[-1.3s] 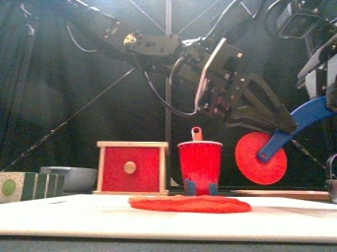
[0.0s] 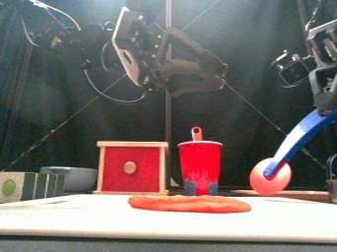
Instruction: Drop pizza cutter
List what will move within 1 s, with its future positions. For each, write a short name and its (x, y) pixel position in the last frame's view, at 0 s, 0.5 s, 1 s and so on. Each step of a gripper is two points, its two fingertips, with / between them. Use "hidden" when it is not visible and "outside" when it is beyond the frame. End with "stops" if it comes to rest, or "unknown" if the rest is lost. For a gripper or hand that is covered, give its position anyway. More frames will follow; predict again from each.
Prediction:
pizza cutter with blue handle and red wheel: (290, 152) (293, 160) (298, 195)
left gripper: (226, 67)/(224, 85) (188, 64)/(190, 80) (165, 79)/(171, 89)
right gripper: (325, 115)/(322, 109) (332, 136)/(329, 132) (316, 147)/(325, 145)

